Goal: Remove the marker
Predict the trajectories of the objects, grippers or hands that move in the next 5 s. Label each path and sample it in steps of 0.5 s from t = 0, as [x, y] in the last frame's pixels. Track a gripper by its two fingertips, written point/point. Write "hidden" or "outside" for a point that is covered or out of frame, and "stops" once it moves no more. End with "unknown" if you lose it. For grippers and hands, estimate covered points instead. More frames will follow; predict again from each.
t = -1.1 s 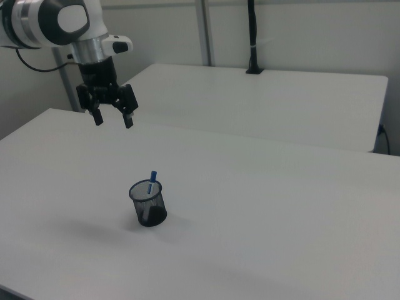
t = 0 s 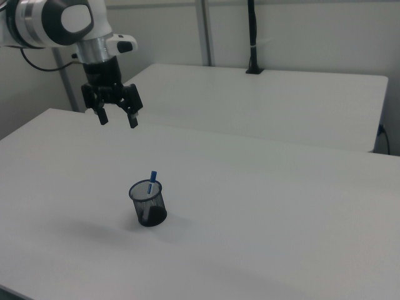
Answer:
blue and white marker: [149, 196] [149, 196] [149, 196] [149, 196] [149, 196] [150, 196] [143, 191] [126, 180] [109, 169] [101, 176] [98, 193]
gripper: [134, 127]/[107, 124] [155, 140]/[128, 136] [173, 159]/[147, 155] [167, 172]/[143, 168] [162, 179]/[149, 177] [158, 179]/[153, 178] [159, 172]/[154, 171] [154, 140]/[149, 139] [124, 137]/[118, 137] [105, 159]/[100, 159] [108, 176]/[104, 175]

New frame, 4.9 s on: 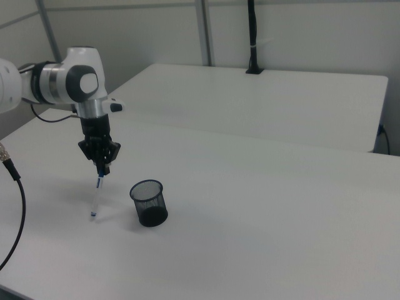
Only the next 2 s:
blue and white marker: [98, 192] [100, 197] [102, 202] [104, 206] [104, 206]
gripper: [107, 174]/[102, 173] [115, 178]/[98, 176] [127, 153]/[105, 150] [141, 121]/[116, 116] [130, 127]/[105, 122]

